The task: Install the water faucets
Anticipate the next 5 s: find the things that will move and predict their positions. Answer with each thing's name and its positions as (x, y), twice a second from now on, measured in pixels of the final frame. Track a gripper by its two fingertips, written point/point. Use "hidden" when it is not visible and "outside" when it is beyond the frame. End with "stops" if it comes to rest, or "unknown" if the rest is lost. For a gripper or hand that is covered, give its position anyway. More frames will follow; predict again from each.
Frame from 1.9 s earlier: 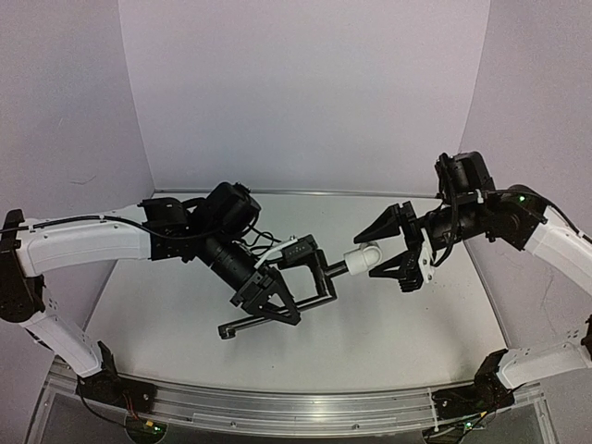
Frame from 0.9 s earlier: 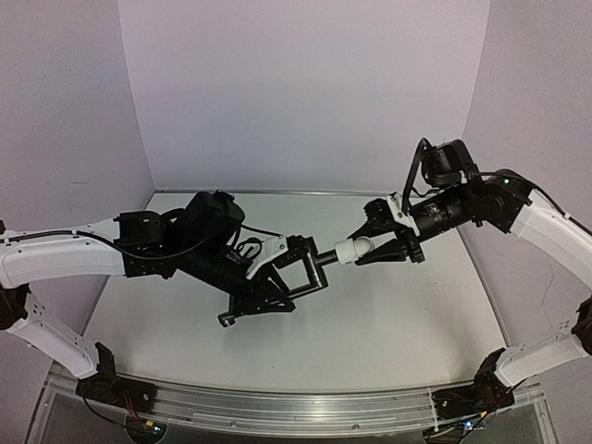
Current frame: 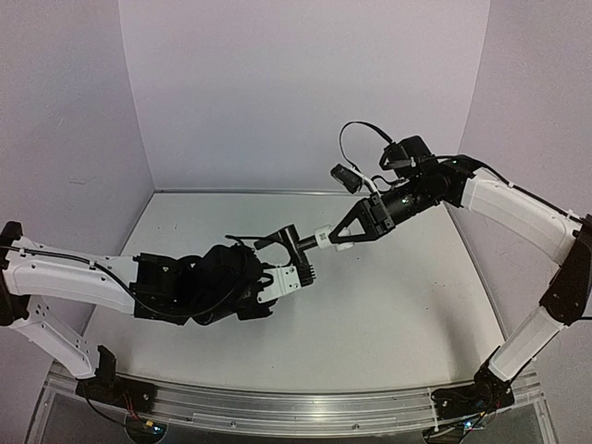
dark metal faucet: (273, 265) (272, 255) (283, 281) (274, 281) (279, 288) (284, 296) (285, 294) (283, 290) (278, 282) (274, 265) (275, 265)
white plastic elbow fitting: (334, 237) (340, 232) (353, 266) (330, 242) (339, 240) (347, 255) (349, 255) (345, 252) (334, 246) (331, 236) (336, 239)
robot's left gripper: (277, 273)/(279, 282) (279, 260)/(281, 265) (290, 286)/(291, 292) (277, 289)/(279, 294) (288, 297)/(289, 301) (292, 310)/(292, 314) (293, 309)/(293, 313) (293, 305)/(293, 310) (283, 296)/(285, 301) (276, 270)/(278, 276) (278, 259)/(280, 264)
robot's right gripper: (334, 241)/(332, 243) (340, 231)/(339, 237) (343, 204)/(337, 210) (384, 211)/(371, 170) (396, 266)/(376, 218) (370, 272)/(349, 226) (356, 273)/(341, 243) (351, 268)/(343, 251) (336, 262)/(331, 249) (331, 233)/(329, 232) (335, 226)/(335, 230)

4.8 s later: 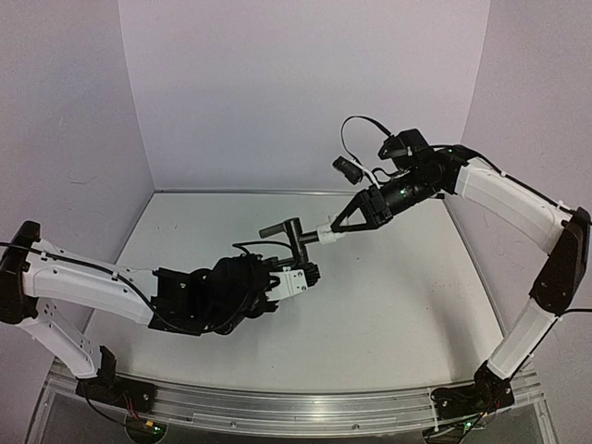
dark metal faucet: (272, 257) (279, 273) (280, 284) (282, 290) (286, 292) (279, 277) (276, 260) (274, 241) (290, 270) (284, 276) (277, 280)
white plastic elbow fitting: (331, 231) (342, 248) (341, 253) (344, 254) (348, 257) (337, 245) (334, 235) (337, 226) (353, 262) (342, 254) (333, 244)
robot's left gripper: (277, 262)/(278, 267) (290, 285)/(291, 290) (278, 292)/(280, 297) (289, 305)/(289, 311) (293, 307)/(294, 312) (290, 290)/(291, 296) (278, 263)/(280, 269) (278, 244)/(279, 249) (299, 268)/(300, 273) (284, 272)/(285, 278) (282, 292)/(283, 297)
robot's right gripper: (333, 229)/(333, 231) (333, 213)/(334, 211) (380, 236)/(363, 188) (373, 282)/(349, 236) (352, 274)/(340, 252) (343, 263)/(337, 248) (331, 253)/(330, 247) (333, 244)/(334, 246) (334, 228)/(329, 236) (357, 227)/(346, 194) (389, 262)/(373, 219)

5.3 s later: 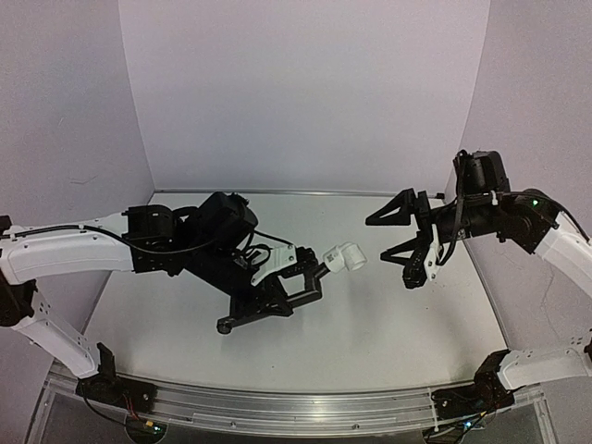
white plastic elbow fitting: (345, 258) (352, 269) (354, 274) (349, 271) (343, 256) (350, 264) (352, 267) (354, 272) (354, 274) (350, 264) (354, 263)
robot's left gripper: (291, 308)/(291, 313) (295, 317)/(295, 322) (298, 319)/(298, 324) (296, 314)/(297, 319) (295, 298)/(296, 303) (295, 298)/(296, 304) (294, 297)/(294, 302) (293, 302)/(294, 308) (294, 310)/(294, 316) (294, 300)/(295, 306) (299, 301)/(299, 306)
robot's right gripper: (379, 265)/(367, 231) (367, 277)/(356, 251) (363, 289)/(352, 270) (359, 290)/(351, 278) (349, 273)/(341, 256) (338, 260)/(332, 239) (339, 255)/(336, 232) (351, 270)/(343, 227) (357, 279)/(344, 228) (362, 294)/(344, 244) (360, 286)/(342, 233)

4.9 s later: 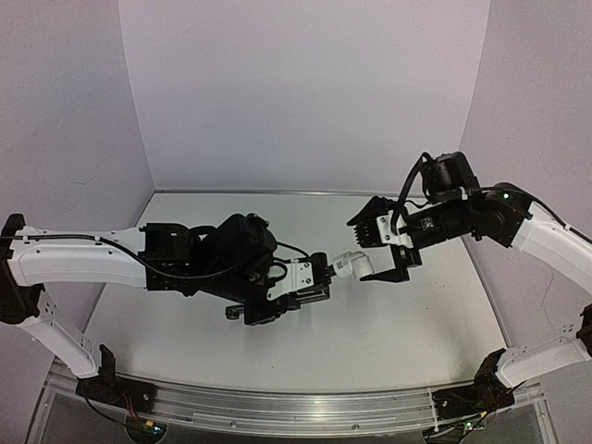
white plastic elbow fitting: (354, 265) (352, 258) (346, 252) (348, 257) (355, 267) (359, 277) (360, 282) (360, 268) stops
robot's right gripper: (361, 288)/(343, 236) (353, 279)/(337, 225) (339, 267)/(329, 218) (332, 248)/(329, 200) (343, 266)/(337, 218) (353, 272)/(341, 221) (356, 279)/(344, 229) (366, 267)/(353, 215) (368, 272)/(353, 220) (364, 268)/(351, 217) (368, 271)/(354, 216)

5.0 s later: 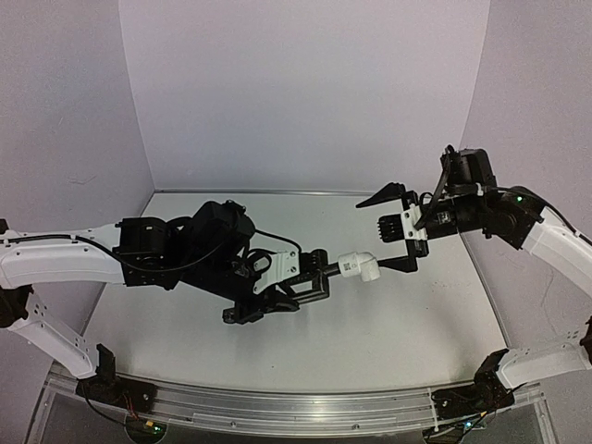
dark metal faucet: (290, 289) (291, 289) (293, 293) (292, 295) (293, 300) (293, 302) (294, 299) (293, 292) (292, 290) (289, 297) (290, 303)
white plastic elbow fitting: (359, 265) (356, 263) (357, 266) (358, 271) (359, 279) (361, 284) (362, 280) (359, 271) (355, 261) (353, 272) (358, 283)
robot's left gripper: (297, 302)/(298, 308) (298, 302)/(298, 308) (299, 306)/(300, 312) (299, 308)/(299, 313) (299, 312)/(299, 318) (298, 316)/(298, 321) (300, 313)/(300, 319) (300, 308)/(300, 313) (299, 303)/(299, 309) (296, 311)/(296, 316) (296, 316)/(296, 321)
robot's right gripper: (369, 272)/(354, 217) (370, 283)/(351, 226) (360, 267)/(345, 210) (353, 263)/(342, 209) (359, 274)/(345, 221) (361, 284)/(344, 232) (367, 295)/(347, 243) (369, 297)/(348, 243) (361, 280)/(342, 222) (346, 260)/(336, 206) (354, 271)/(341, 219)

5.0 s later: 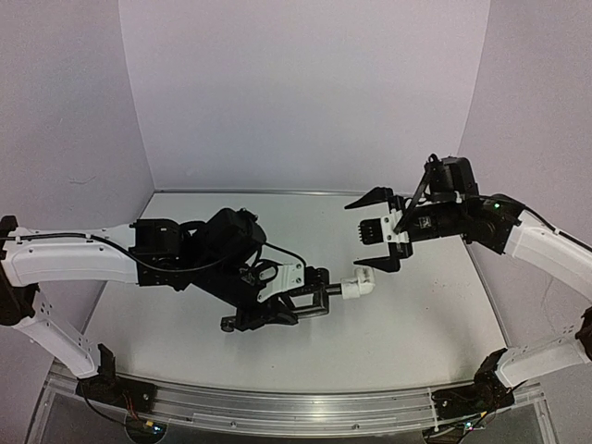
dark metal faucet: (290, 303) (293, 306) (295, 290) (295, 287) (296, 283) (295, 280) (293, 272) (291, 264) (296, 251) (303, 237) (304, 232)
white plastic elbow fitting: (358, 283) (361, 294) (362, 272) (363, 262) (363, 257) (360, 255) (357, 247) (354, 239) (355, 228) (349, 221) (335, 222)
robot's left gripper: (296, 316)/(296, 321) (298, 319)/(297, 324) (301, 305)/(301, 310) (302, 300)/(302, 305) (303, 297)/(303, 303) (302, 295)/(302, 301) (297, 283)/(298, 290) (295, 274)/(297, 282) (304, 254)/(308, 262) (326, 240)/(331, 246) (318, 234)/(322, 239)
robot's right gripper: (354, 271)/(341, 219) (366, 288)/(351, 238) (376, 293)/(361, 245) (362, 287)/(356, 247) (362, 275)/(362, 252) (359, 269)/(358, 254) (354, 261)/(351, 242) (354, 259)/(351, 240) (349, 246)/(350, 227) (341, 240)/(344, 223) (330, 262)/(336, 220)

